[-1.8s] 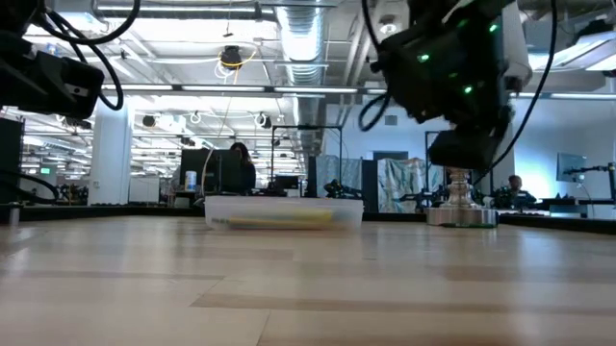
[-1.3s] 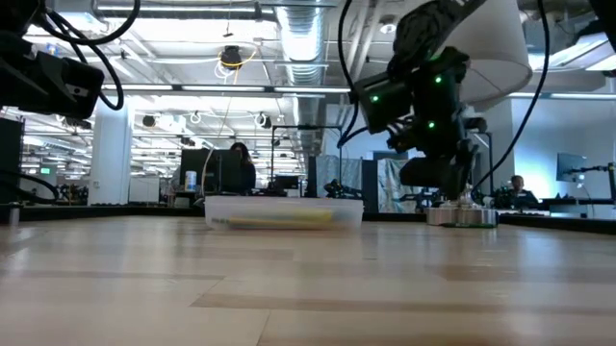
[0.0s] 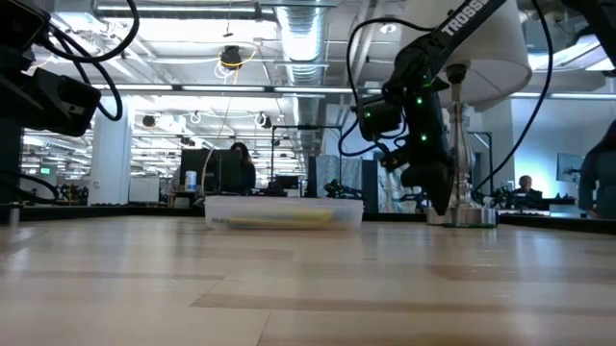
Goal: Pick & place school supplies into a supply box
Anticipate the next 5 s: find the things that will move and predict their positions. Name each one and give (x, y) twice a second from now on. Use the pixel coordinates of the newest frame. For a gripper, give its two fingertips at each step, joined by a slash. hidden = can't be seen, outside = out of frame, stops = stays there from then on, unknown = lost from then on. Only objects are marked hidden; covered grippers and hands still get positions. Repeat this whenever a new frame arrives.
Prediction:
robot's right gripper: (440, 214)/(442, 210) (455, 224)/(458, 220) (455, 228)/(458, 224) (451, 227)/(451, 222) (432, 216)/(432, 215) (435, 214)/(435, 214) (439, 216)/(439, 216) (443, 217)/(443, 217) (441, 220)/(441, 220) (437, 219)/(437, 219) (435, 222)/(435, 222)

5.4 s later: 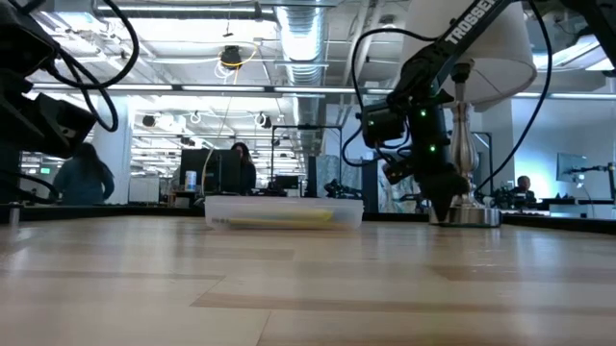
robot's left gripper: (64, 149)/(41, 143) (65, 147)/(44, 140) (70, 145)/(49, 139) (71, 146)/(51, 139) (71, 146)/(51, 140) (71, 146)/(51, 140) (70, 153)/(50, 148) (70, 154)/(50, 149) (76, 151)/(57, 146) stops
robot's right gripper: (440, 220)/(440, 220) (433, 219)/(433, 219) (439, 222)/(439, 222) (433, 225)/(433, 225) (425, 223)/(425, 223) (428, 219)/(428, 219) (429, 222)/(429, 222) (428, 216)/(428, 216) (434, 209)/(434, 209) (448, 220)/(448, 220) (440, 221)/(440, 221)

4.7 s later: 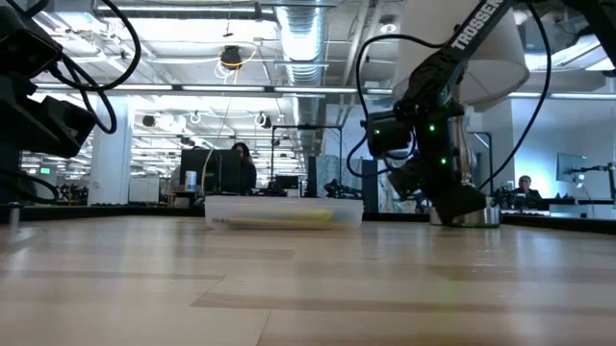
green pen: (469, 226) (470, 226) (472, 227) (474, 227) (483, 227) (495, 228) (503, 228) stops
robot's left gripper: (76, 151)/(57, 146) (76, 151)/(57, 146) (75, 151)/(56, 147) (74, 152)/(54, 147) (68, 153)/(47, 147) (66, 153)/(45, 148) (65, 153)/(44, 147) (67, 152)/(46, 147) (74, 150)/(54, 146) (68, 153)/(48, 147) (68, 153)/(48, 147)
robot's right gripper: (443, 221)/(443, 221) (442, 223)/(442, 223) (448, 227)/(448, 227) (458, 229)/(458, 229) (477, 226)/(477, 226) (473, 222)/(473, 222) (482, 178)/(482, 178) (503, 194)/(507, 193) (497, 215)/(516, 212) (501, 224)/(517, 220) (497, 225)/(510, 223)

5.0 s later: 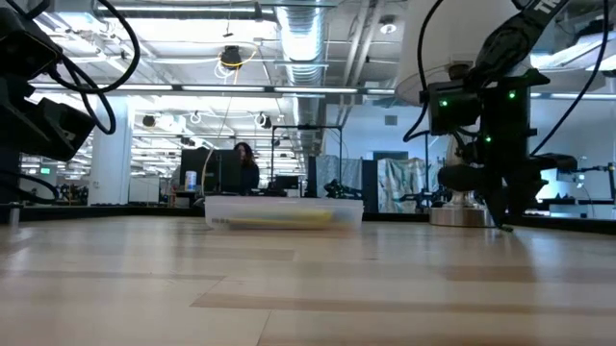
green pen: (503, 228) (503, 228) (501, 228) (500, 228) (503, 231) (498, 223) (455, 217) (388, 214) (321, 211) (292, 216) (291, 219)
robot's left gripper: (68, 153)/(48, 147) (69, 153)/(49, 147) (69, 153)/(48, 147) (69, 153)/(48, 147) (69, 153)/(49, 147) (75, 152)/(56, 146) (81, 150)/(63, 146) (85, 149)/(68, 145) (86, 149)/(69, 145) (76, 152)/(57, 147) (75, 152)/(57, 146)
robot's right gripper: (497, 225)/(510, 223) (507, 237)/(519, 236) (512, 237)/(515, 236) (515, 237)/(516, 237) (528, 237)/(529, 237) (544, 225)/(544, 225) (477, 204)/(477, 204) (380, 159)/(380, 159) (322, 172)/(322, 172) (307, 183)/(307, 183) (328, 186)/(328, 186)

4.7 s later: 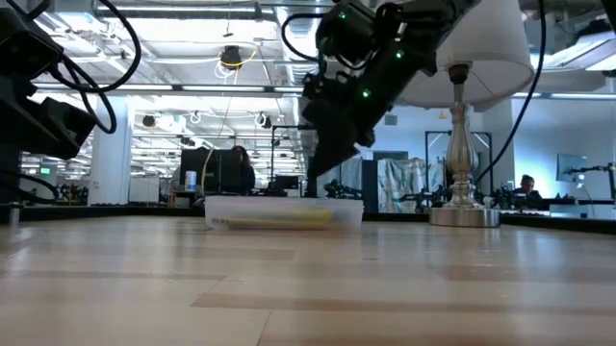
robot's left gripper: (75, 152)/(56, 147) (75, 152)/(56, 147) (90, 145)/(73, 142) (97, 131)/(81, 128) (96, 132)/(80, 128) (96, 132)/(80, 128) (96, 132)/(80, 129) (97, 132)/(81, 129) (92, 133)/(75, 130) (93, 135)/(76, 131) (97, 136)/(82, 133)
robot's right gripper: (309, 177)/(309, 177) (344, 178)/(344, 178) (469, 144)/(469, 144) (589, 183)/(591, 181) outside outside outside outside outside outside outside

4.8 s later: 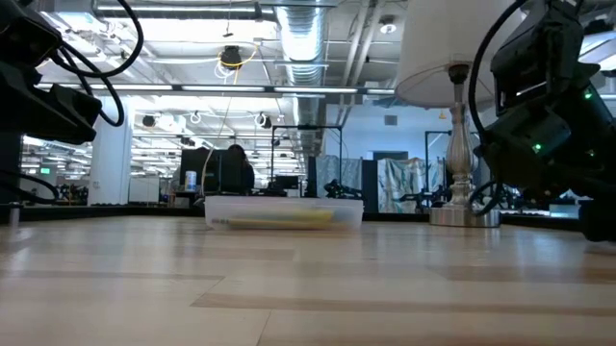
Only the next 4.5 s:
robot's right gripper: outside outside (581, 183)/(581, 183) outside outside outside outside outside outside (532, 170)/(532, 170)

